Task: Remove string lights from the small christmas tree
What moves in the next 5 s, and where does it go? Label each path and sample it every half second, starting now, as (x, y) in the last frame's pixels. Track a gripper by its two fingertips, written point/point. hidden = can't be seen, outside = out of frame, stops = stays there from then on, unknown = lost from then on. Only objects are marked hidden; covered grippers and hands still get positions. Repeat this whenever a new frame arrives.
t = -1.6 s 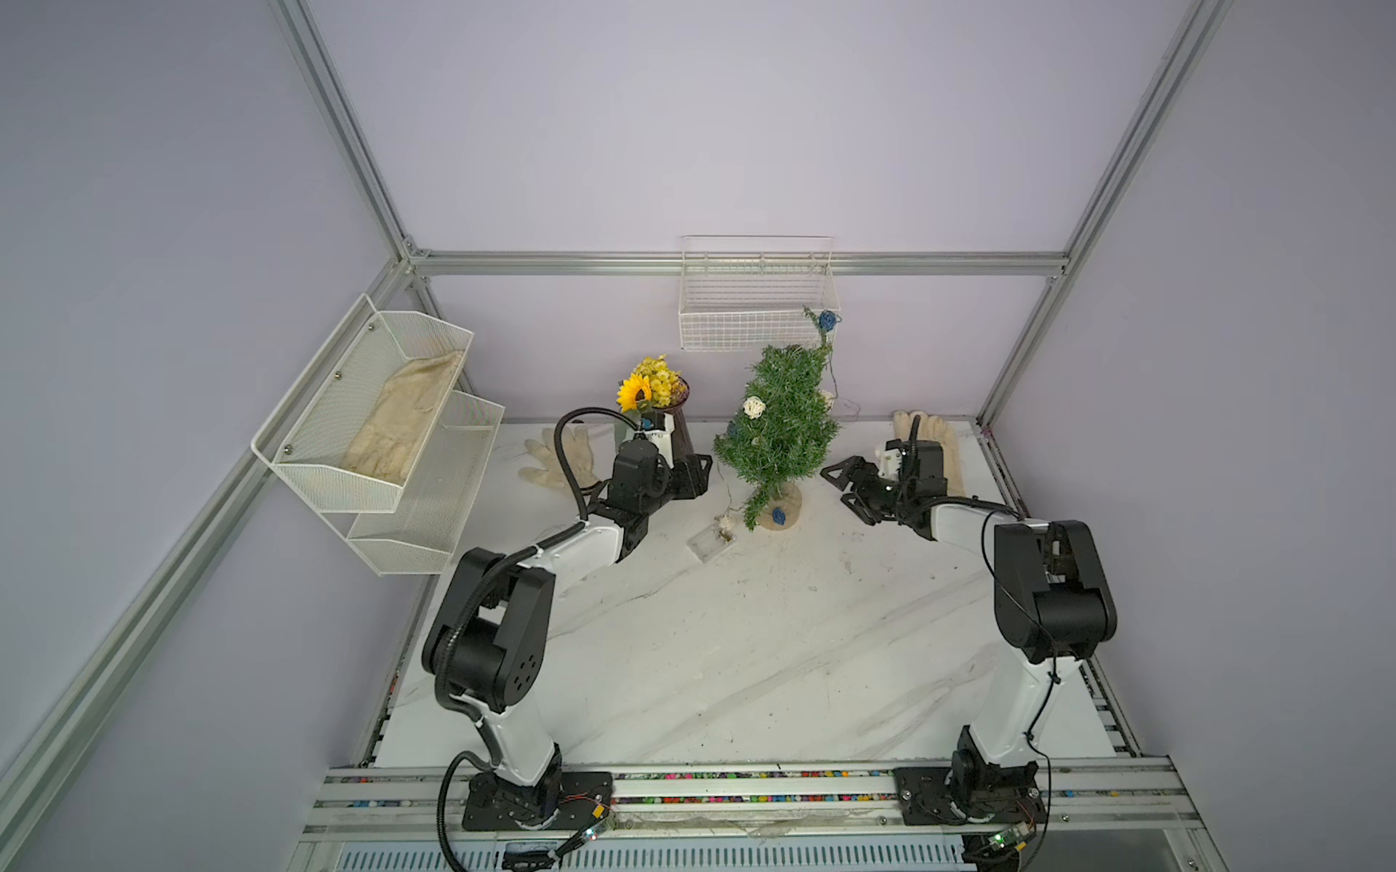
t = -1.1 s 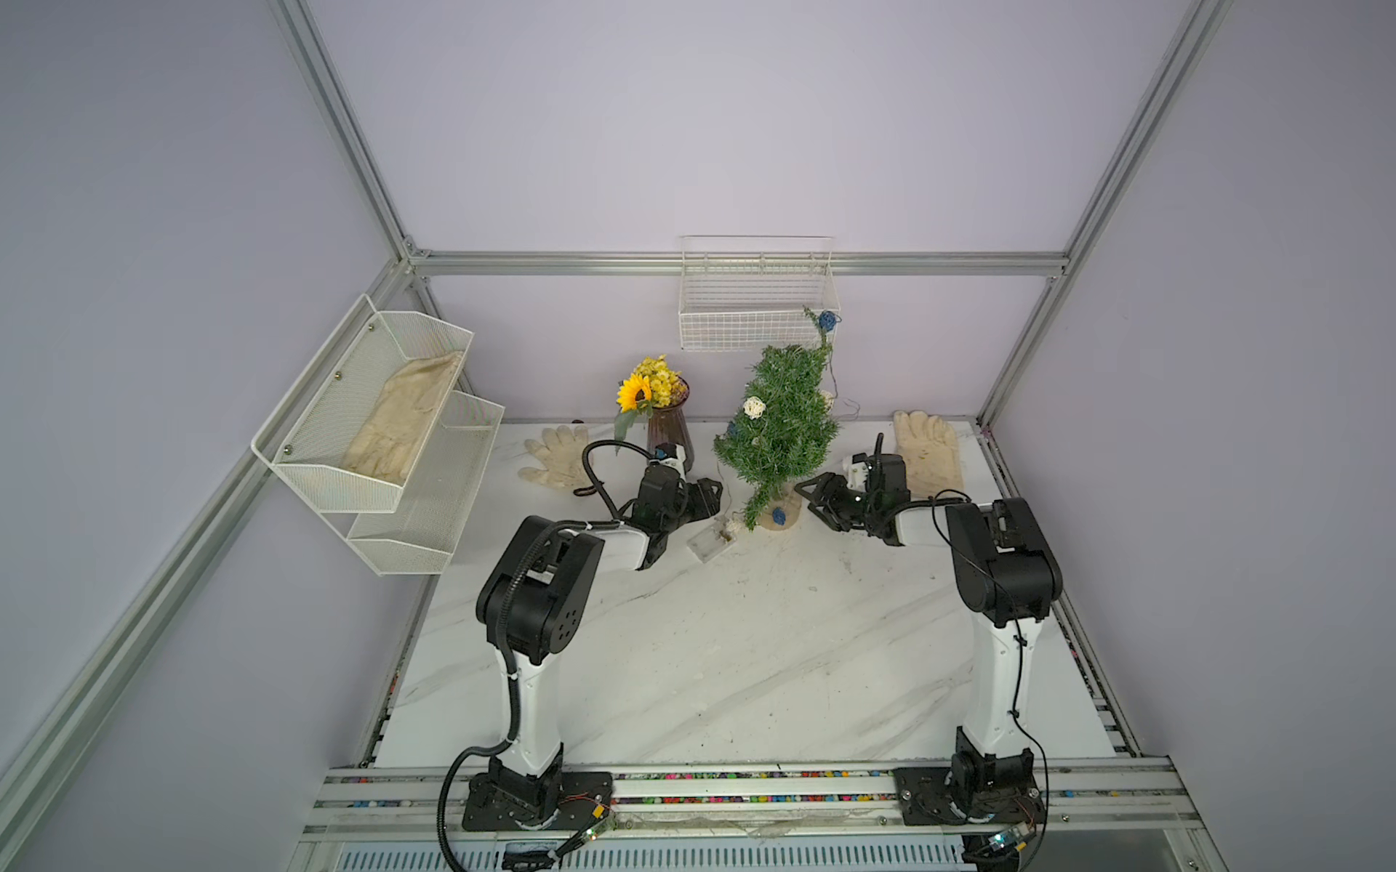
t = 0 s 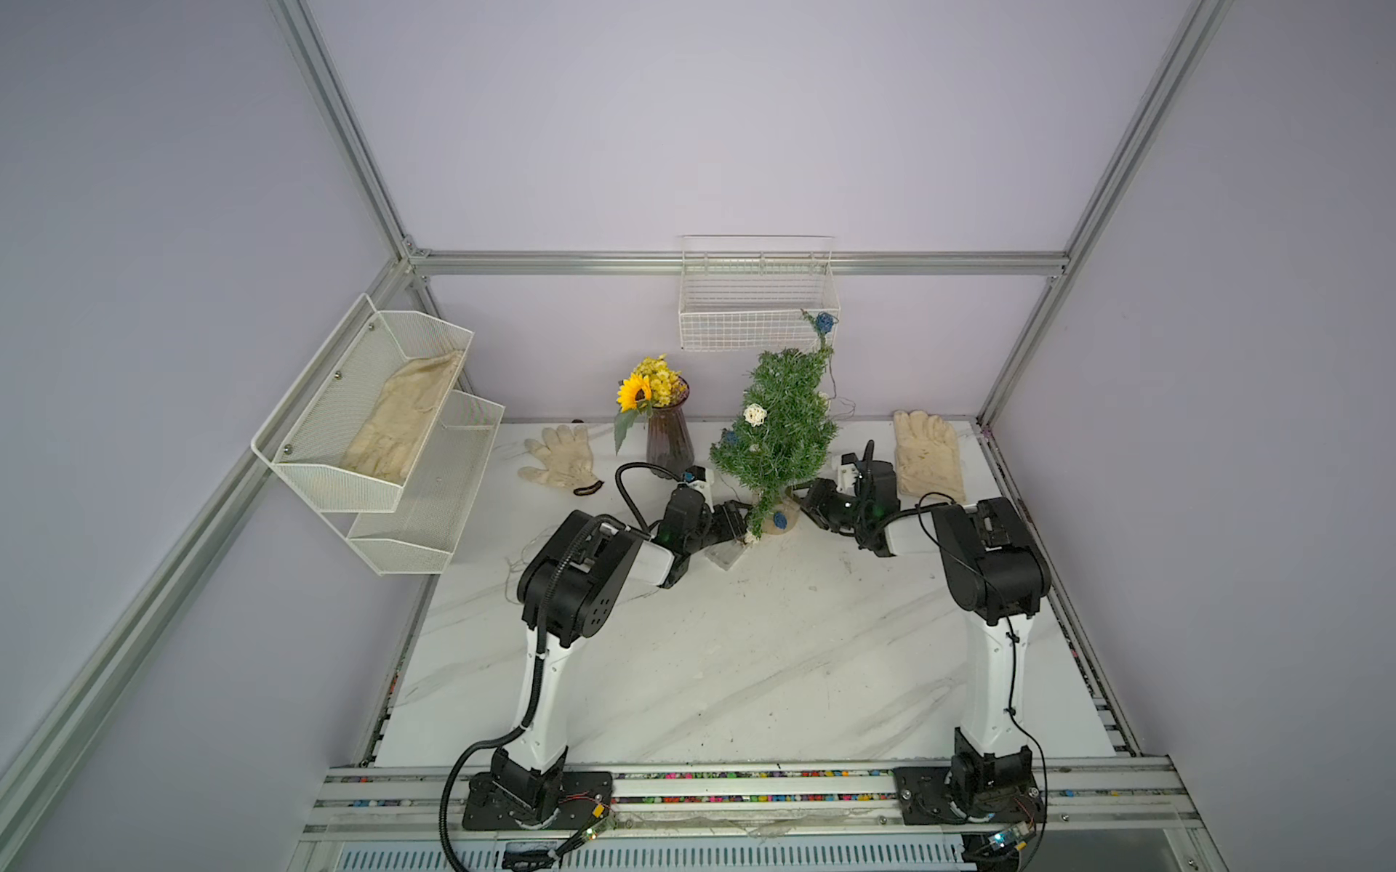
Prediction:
small green christmas tree: (779, 436) (778, 451) (777, 467) (777, 482) stops
string lights with blue and white balls: (772, 440) (771, 456) (771, 471) (770, 486) stops
robot's left gripper: (736, 515)/(755, 510) (744, 543)/(763, 538) (738, 561)/(760, 556) (723, 547)/(750, 545) (682, 547)/(714, 547) (707, 473)/(735, 482) (767, 434)/(791, 447) (771, 445)/(786, 453) (773, 450)/(774, 450) (774, 414)/(775, 415) (784, 389)/(785, 390)
robot's right gripper: (784, 492)/(793, 504) (788, 513)/(798, 524) (788, 530)/(799, 541) (783, 539)/(796, 550) (795, 532)/(814, 548) (830, 506)/(849, 526) (836, 501)/(854, 519) (837, 501)/(854, 519) (837, 500)/(854, 518) (842, 455)/(859, 472) (845, 432)/(861, 449)

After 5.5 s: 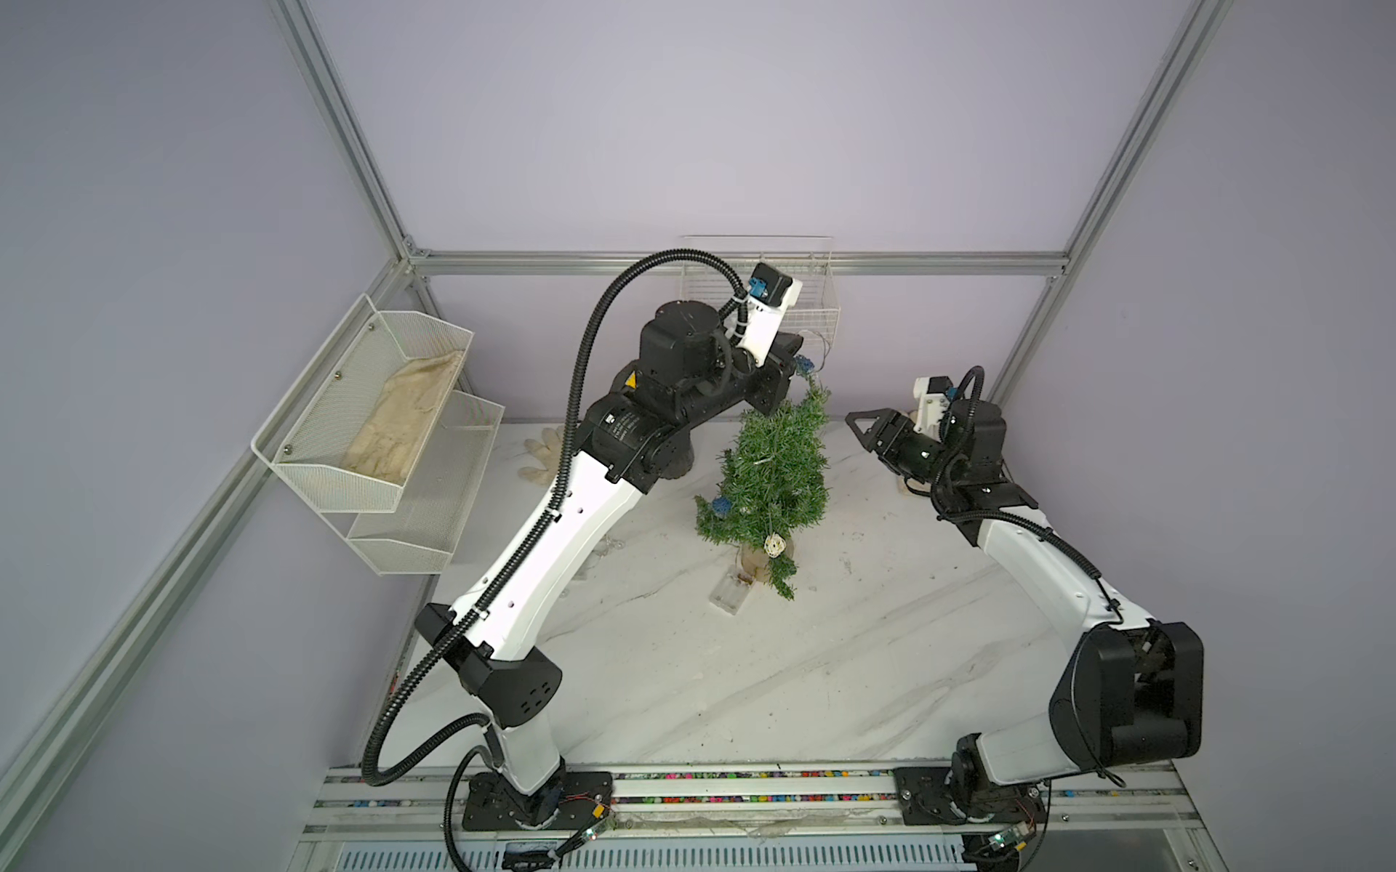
string lights with blue and white balls: (763, 473) (762, 469) (756, 462) (753, 456) stops
robot's left gripper: (800, 340)/(801, 341) (788, 329)/(789, 329) (779, 323)/(780, 324) (777, 324)/(778, 325) (780, 311)/(781, 312) (777, 307)/(779, 308) (775, 312)/(776, 313) (757, 306)/(758, 307) (752, 309)/(753, 309) stops
robot's right gripper: (848, 416)/(866, 432) (851, 415)/(868, 430) (849, 414)/(866, 428) (858, 419)/(875, 431) (862, 390)/(876, 399) (837, 392)/(849, 388) (750, 427)/(760, 415) (725, 418)/(742, 409) (738, 416)/(756, 405) (710, 410)/(731, 399) (728, 402)/(729, 401)

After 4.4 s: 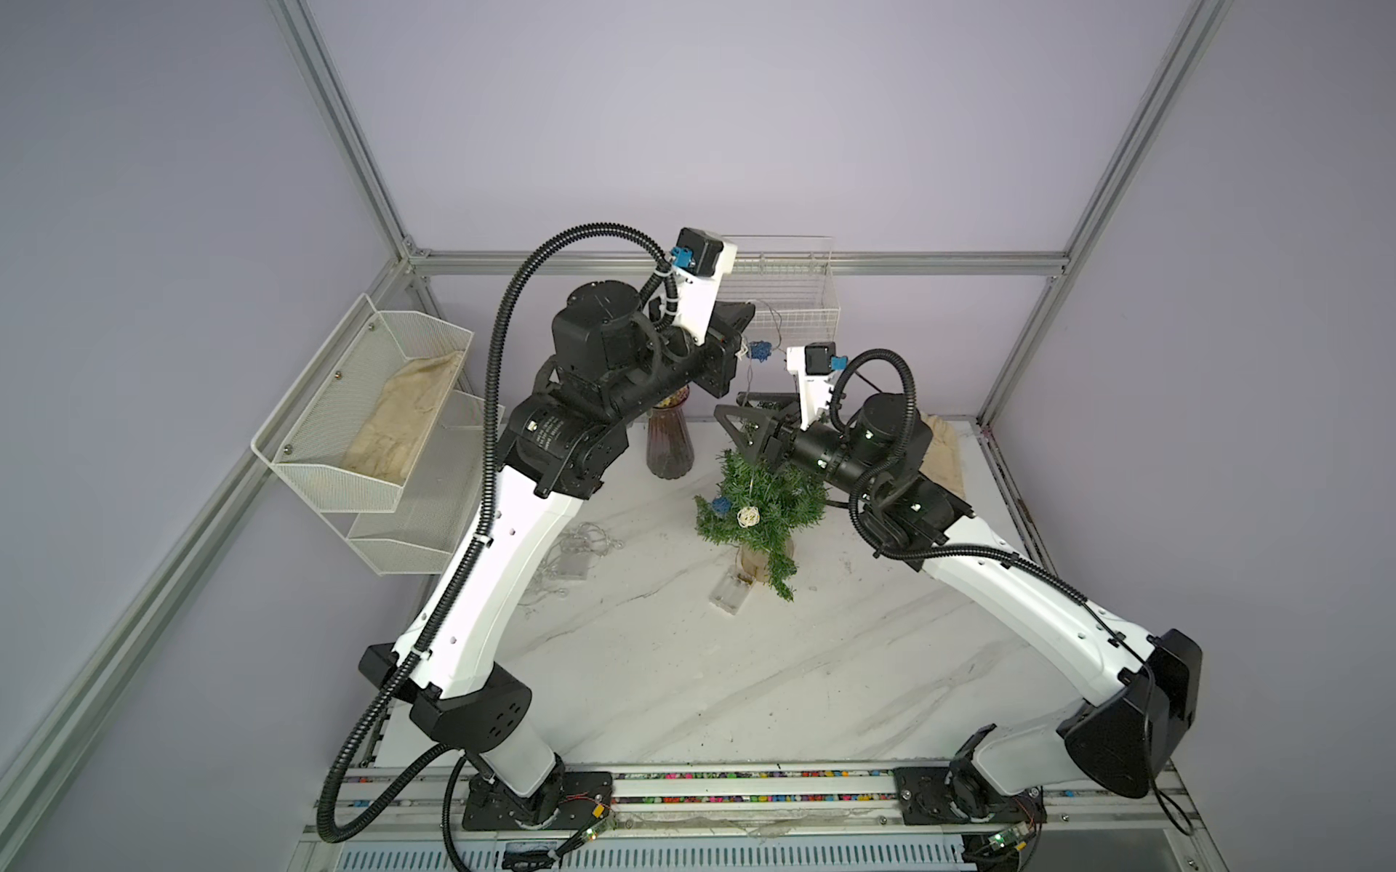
string lights with blue and white balls: (750, 451) (753, 448) (755, 444) (757, 440) (759, 446) (759, 447) (758, 443) (753, 434) (743, 420) (733, 409) (714, 415)
robot's left gripper: (752, 309)/(753, 310) (746, 309)/(747, 310) (753, 311)/(755, 311) (758, 310)/(759, 310) (759, 310)/(760, 311) (759, 310)/(760, 311) (759, 311)/(760, 312) (724, 355)/(759, 372) (719, 415)/(747, 424) (731, 433)/(753, 439) (720, 446)/(745, 455)
robot's right gripper: (717, 410)/(738, 398) (720, 408)/(722, 407) (766, 336)/(768, 335) (770, 320)/(772, 319) (771, 319)/(784, 315) (760, 314)/(787, 307) (761, 301)/(764, 300) (758, 291)/(760, 291) (743, 272)/(744, 272) (713, 239)/(715, 238) (689, 258)/(691, 258)

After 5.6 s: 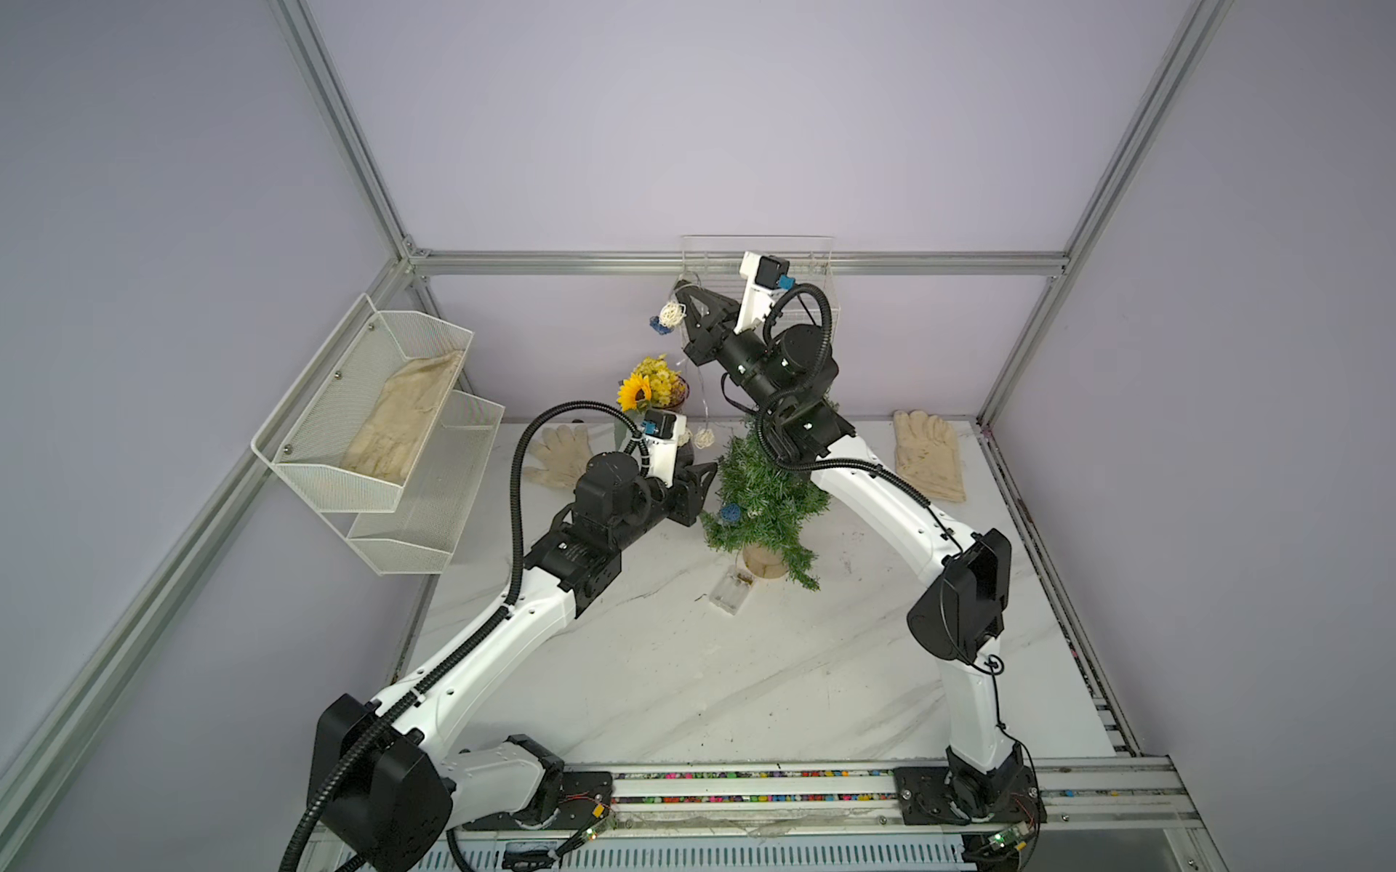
string lights with blue and white balls: (705, 429) (707, 425) (715, 453) (718, 463) (720, 464) (718, 464) (716, 463) (722, 466) (730, 471) (733, 482) (731, 501)
robot's left gripper: (695, 459)/(716, 467) (709, 492)/(721, 495) (676, 490)/(694, 492) (680, 468)/(710, 479) (673, 471)/(703, 481) (669, 459)/(698, 468) (676, 463)/(703, 469) (690, 460)/(691, 460) (710, 460)/(711, 460) (726, 471)/(726, 472) (716, 466)/(717, 466)
robot's right gripper: (677, 285)/(679, 284) (682, 274)/(683, 274) (694, 313)/(694, 312) (691, 327)/(692, 326) (692, 326)/(692, 325) (692, 328)/(693, 327) (691, 330)/(692, 329) (697, 324)/(698, 323) (712, 334)/(713, 333) (715, 350)/(716, 349) (733, 400)/(734, 400)

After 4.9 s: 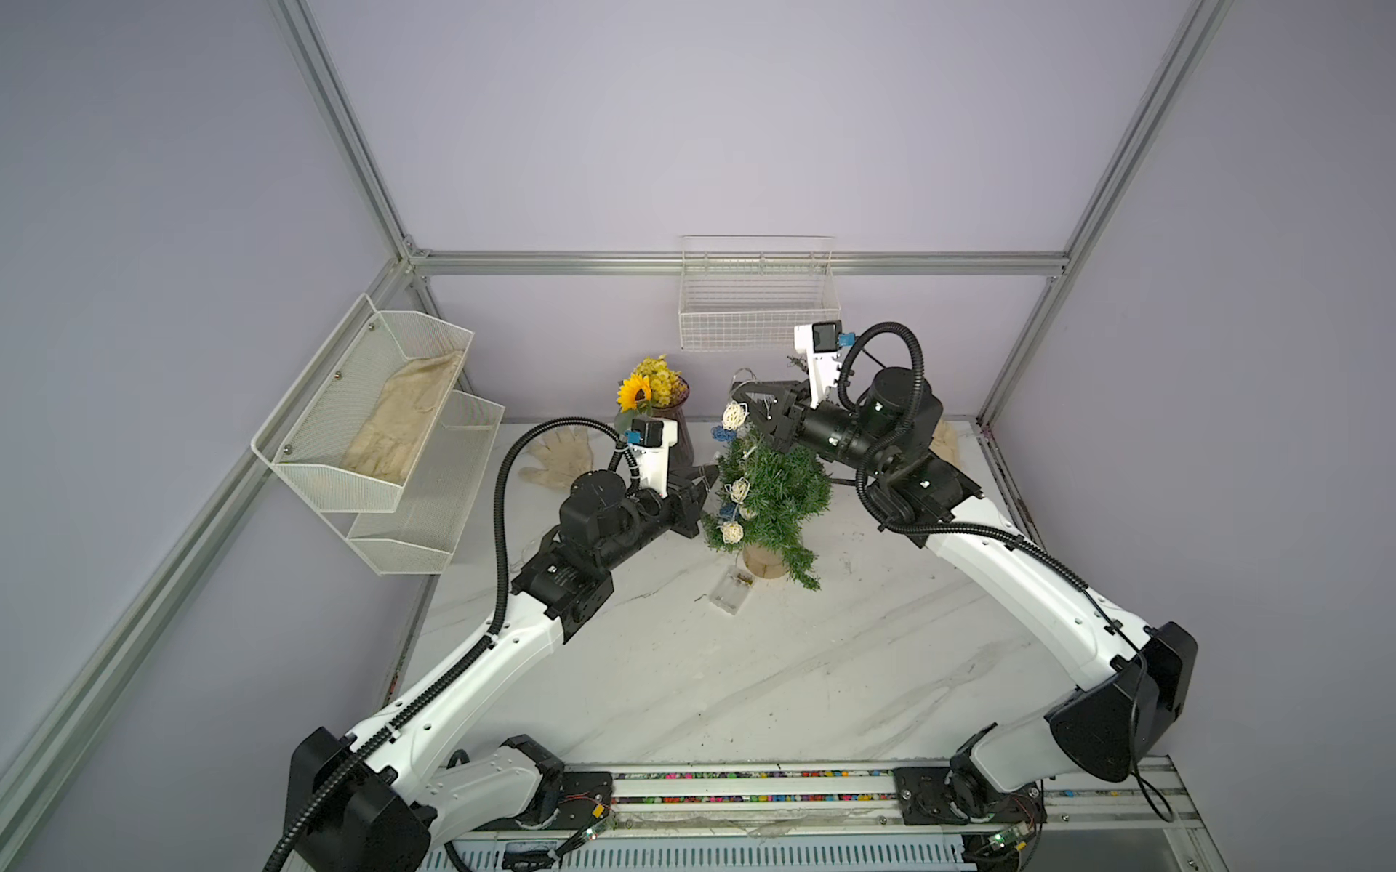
string lights with blue and white balls: (733, 497) (722, 514) (718, 512) (717, 513) (716, 514) (718, 514) (726, 512) (728, 510) (729, 512) (755, 514) (814, 511)
robot's left gripper: (716, 470)/(717, 470) (712, 460)/(713, 460) (711, 433)/(712, 433) (715, 430)/(716, 430) (716, 431)/(717, 432) (680, 423)/(712, 428) (663, 506)/(687, 498) (710, 541)/(735, 536) (725, 546)/(749, 541) stops
robot's right gripper: (732, 389)/(733, 389) (728, 446)/(729, 445) (721, 462)/(722, 461) (711, 462)/(716, 458) (698, 463)/(704, 457) (704, 460)/(705, 459) (719, 449)/(720, 448) (722, 448)/(723, 447) (722, 450)/(723, 449) (763, 464)/(764, 463) (878, 438)/(880, 439)

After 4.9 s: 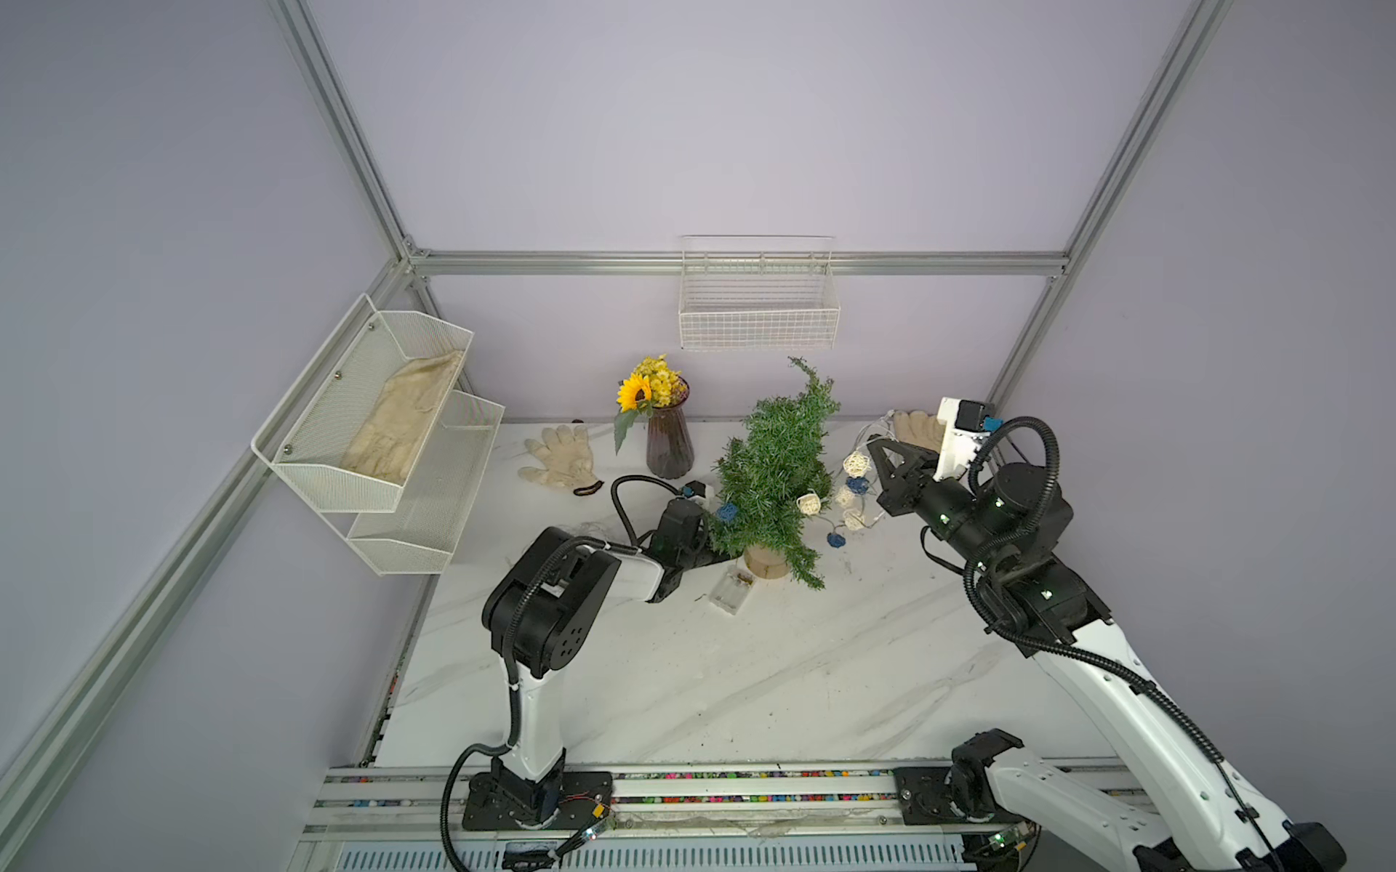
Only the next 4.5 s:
string lights with blue and white balls: (811, 512) (829, 490) (815, 431) (747, 396) (716, 387) (726, 384) (735, 389) (733, 397) stops
robot's left gripper: (731, 539)/(749, 535) (732, 539)/(749, 534) (735, 537)/(751, 533) (738, 535)/(753, 532) (739, 531)/(753, 528) (742, 531)/(756, 529) (699, 523)/(724, 520) (649, 474)/(682, 474) (703, 400)/(731, 400) (735, 379)/(761, 384)
robot's right gripper: (871, 439)/(873, 439) (898, 423)/(899, 424) (876, 305)/(878, 306) (749, 252)/(750, 253) (693, 259)/(694, 259) (727, 238)/(728, 238) (730, 252)/(731, 252) (730, 260)/(731, 260) (727, 264)/(728, 264) (725, 271)/(726, 271)

